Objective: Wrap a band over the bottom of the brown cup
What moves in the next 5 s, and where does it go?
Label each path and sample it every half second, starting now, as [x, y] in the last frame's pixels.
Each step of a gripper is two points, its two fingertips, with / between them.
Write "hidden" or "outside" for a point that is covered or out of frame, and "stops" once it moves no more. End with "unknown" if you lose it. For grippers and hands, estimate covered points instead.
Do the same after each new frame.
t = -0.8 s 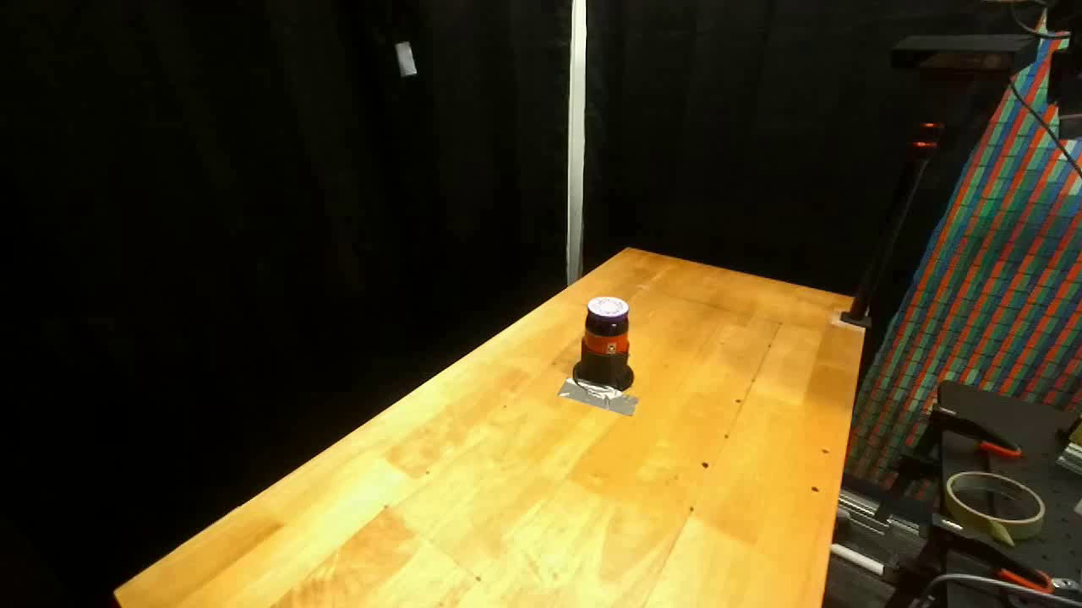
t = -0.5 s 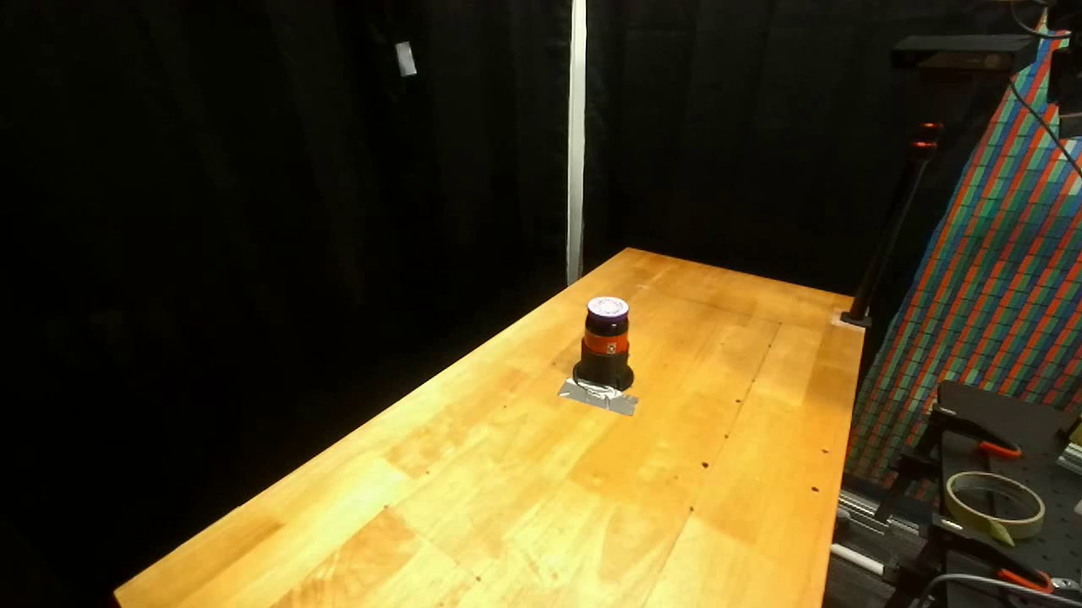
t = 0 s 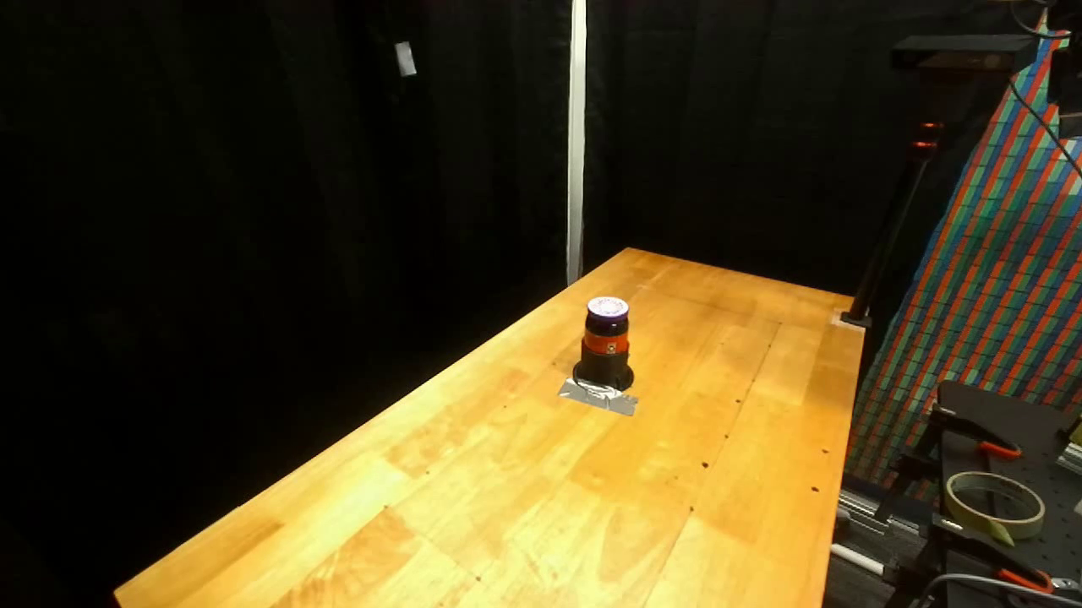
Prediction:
thin rubber band: hidden hidden hidden hidden [698, 236] [640, 266] [611, 284] [597, 296] [592, 307] [598, 315] [605, 322]
gripper: [1074, 135]/outside [1074, 135]/outside [1002, 149]/[1032, 145] [823, 194]/[821, 206] [703, 230]/[683, 248] [650, 263]/[624, 284] [623, 277]/[596, 296] [608, 291]/[581, 310] [605, 300]/[578, 319] [610, 310]/[583, 330] [624, 314]/[596, 335]

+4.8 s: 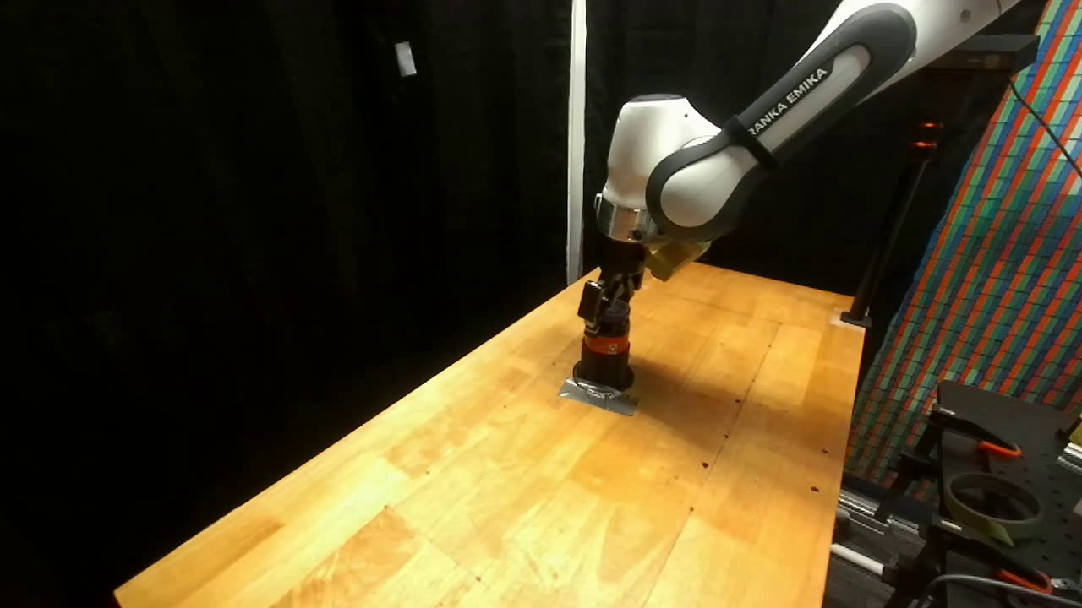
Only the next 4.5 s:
gripper: [618, 314]/[592, 336] [629, 314]/[601, 333] [647, 325]/[619, 343] [652, 332]/[631, 345] [649, 336]/[645, 339] [642, 332]/[639, 333] [642, 326]/[640, 327] [651, 321]/[649, 323] [659, 314]/[658, 315] [672, 311]/[670, 313]

